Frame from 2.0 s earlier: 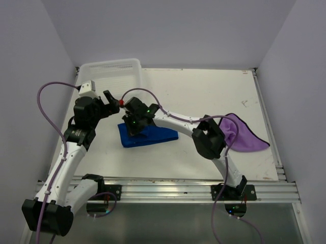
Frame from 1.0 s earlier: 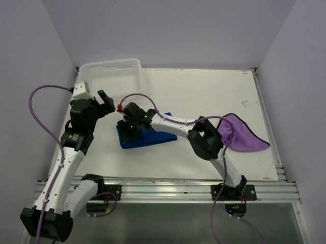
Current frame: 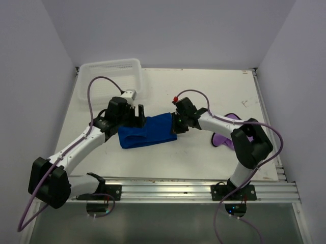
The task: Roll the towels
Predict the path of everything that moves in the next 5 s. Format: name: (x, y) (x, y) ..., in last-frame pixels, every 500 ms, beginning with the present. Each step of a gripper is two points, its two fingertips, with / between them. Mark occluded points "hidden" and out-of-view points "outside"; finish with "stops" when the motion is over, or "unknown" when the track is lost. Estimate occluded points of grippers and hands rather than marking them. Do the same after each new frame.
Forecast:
robot's left gripper: (131, 119)/(145, 121) (142, 125)/(151, 128) (146, 131)/(150, 133) (145, 133)/(148, 134) (143, 130)/(143, 130) (134, 123)/(134, 123) (129, 122)/(129, 122) (130, 118)/(130, 118) (127, 124)/(127, 124) (121, 128)/(126, 129) (115, 128)/(127, 131)
robot's right gripper: (171, 133)/(171, 133) (172, 136)/(172, 136) (173, 135)/(173, 135) (173, 135)/(173, 135) (173, 135)/(173, 135) (173, 135)/(173, 135) (173, 135)/(174, 135) (172, 133)/(176, 133) (171, 132)/(178, 132) (171, 131)/(177, 130) (170, 129)/(177, 129)

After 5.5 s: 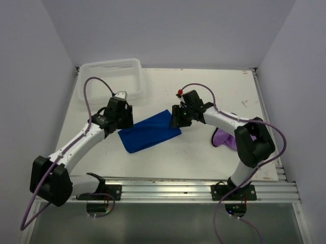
blue towel: (150, 131) (150, 131) (150, 131) (152, 132) (152, 134) (149, 136) stops
robot's left gripper: (122, 124)/(132, 123) (137, 142)/(142, 141) (137, 145)/(137, 145) (139, 147)/(139, 147) (139, 149)/(139, 149) (136, 151)/(136, 151) (132, 149)/(136, 148) (147, 114)/(156, 112) (160, 119)/(169, 118) stops
robot's right gripper: (170, 126)/(176, 126) (173, 125)/(180, 125) (174, 126)/(181, 127) (175, 130)/(181, 130) (175, 131)/(182, 131) (176, 132)/(182, 132) (177, 134)/(179, 134) (177, 135)/(178, 135) (177, 135)/(177, 135) (177, 135)/(177, 135) (174, 136)/(174, 136)

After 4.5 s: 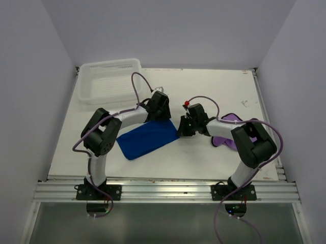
blue towel: (148, 137) (147, 137) (148, 137) (149, 139) (148, 143) (146, 144) (144, 145) (143, 145) stops
robot's left gripper: (163, 117)/(170, 116) (162, 117)/(169, 116) (163, 118)/(165, 118) (166, 119)/(166, 119) (166, 123)/(166, 123) (165, 124)/(166, 124) (163, 125)/(164, 125) (162, 126)/(162, 126) (159, 123)/(159, 123) stops
robot's right gripper: (177, 135)/(177, 135) (174, 136)/(174, 136) (177, 136)/(177, 136) (178, 138)/(178, 138) (180, 143)/(180, 142) (176, 147)/(176, 147) (174, 148)/(174, 148) (172, 150)/(172, 149) (169, 151)/(171, 149) (179, 137)/(185, 135) (171, 134)/(176, 134)

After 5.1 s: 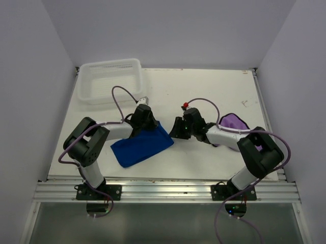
blue towel: (142, 144) (141, 145) (141, 145) (141, 145) (140, 146) (139, 147) (142, 149) (144, 151) stops
robot's left gripper: (157, 123)/(157, 123) (157, 124)/(157, 124) (156, 124)/(156, 124) (156, 124)/(156, 124) (155, 124)/(156, 124) (154, 125)/(155, 125) (154, 126)/(154, 125) (151, 124)/(155, 122) (156, 119)/(160, 117) (164, 127)/(168, 125) (163, 137)/(166, 135)
robot's right gripper: (169, 135)/(174, 136) (167, 138)/(172, 138) (169, 133)/(174, 135) (168, 136)/(172, 137) (166, 139)/(170, 141) (162, 142)/(166, 142) (165, 142)/(166, 142) (173, 142)/(174, 142) (172, 143)/(173, 143) (170, 144)/(171, 143) (170, 146)/(174, 143)

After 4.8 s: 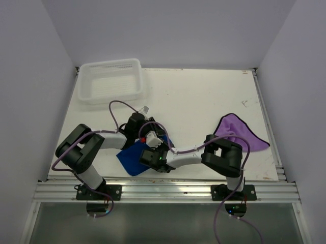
blue towel: (145, 152) (146, 152) (146, 152) (146, 152) (146, 152) (146, 153) (147, 153) (146, 154) (145, 155) (145, 157) (144, 159)
robot's left gripper: (164, 135)/(167, 133) (163, 137)/(166, 135) (163, 137)/(166, 135) (163, 137)/(166, 135) (162, 137)/(165, 135) (162, 131)/(165, 130) (160, 127)/(163, 125) (162, 126)/(165, 124) (164, 135)/(168, 134) (163, 140)/(166, 138) (162, 141)/(165, 139)
robot's right gripper: (171, 144)/(172, 144) (168, 146)/(175, 142) (177, 142)/(182, 142) (171, 147)/(176, 146) (170, 148)/(172, 147) (171, 148)/(173, 148) (173, 150)/(175, 149) (169, 151)/(171, 150) (168, 151)/(169, 150) (169, 153)/(170, 151) (167, 153)/(174, 149)

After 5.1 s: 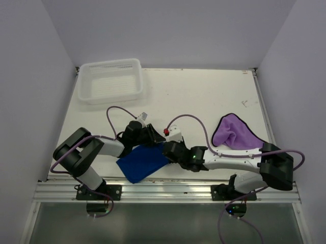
robot's left gripper: (162, 141)/(165, 139) (162, 141)/(165, 139) (162, 141)/(165, 139) (163, 128)/(167, 127) (163, 118)/(167, 117) (164, 129)/(168, 128) (162, 138)/(165, 136) (159, 142)/(162, 140) (159, 143)/(162, 141) stops
robot's right gripper: (169, 153)/(177, 149) (166, 151)/(173, 151) (169, 154)/(170, 154) (169, 150)/(171, 150) (171, 146)/(173, 146) (164, 151)/(165, 150) (163, 153)/(164, 152) (162, 155)/(164, 153) (164, 154)/(170, 149) (164, 151)/(170, 150) (160, 155)/(166, 154)

